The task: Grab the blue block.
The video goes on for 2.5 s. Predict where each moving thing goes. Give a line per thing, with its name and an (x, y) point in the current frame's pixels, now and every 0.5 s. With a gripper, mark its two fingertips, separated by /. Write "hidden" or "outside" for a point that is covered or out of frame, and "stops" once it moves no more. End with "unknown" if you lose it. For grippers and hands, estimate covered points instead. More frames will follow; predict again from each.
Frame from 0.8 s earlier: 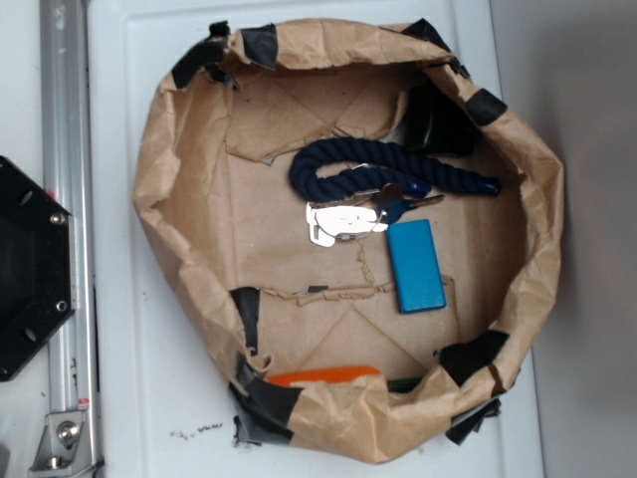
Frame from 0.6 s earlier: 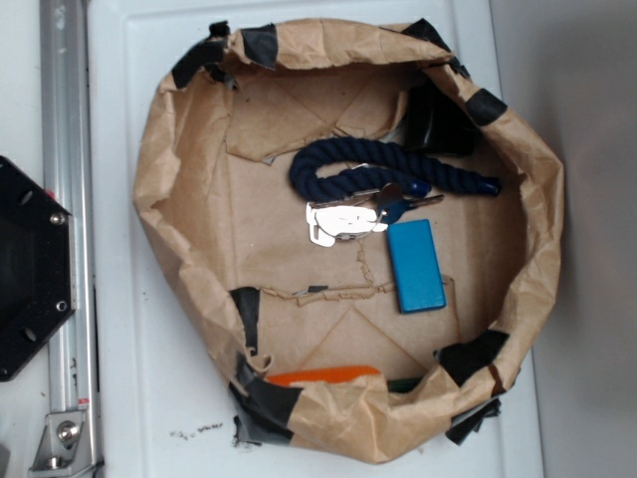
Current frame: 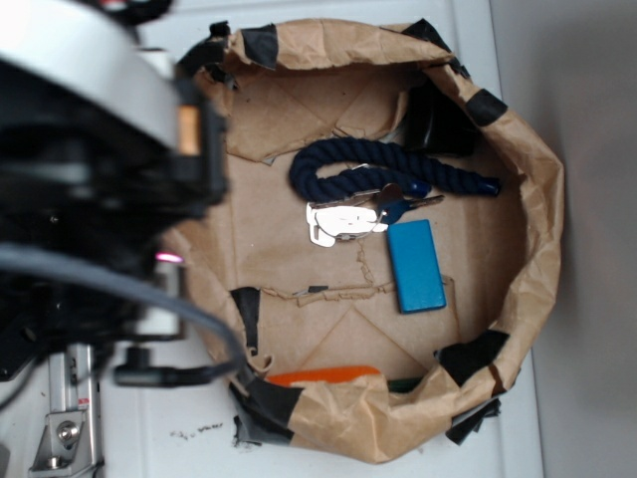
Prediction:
robot's right gripper: (175, 152)/(170, 305) (338, 188)/(287, 296) (399, 194)/(336, 274) (456, 246)/(392, 308) (448, 288)/(388, 334) (414, 301)/(356, 339)

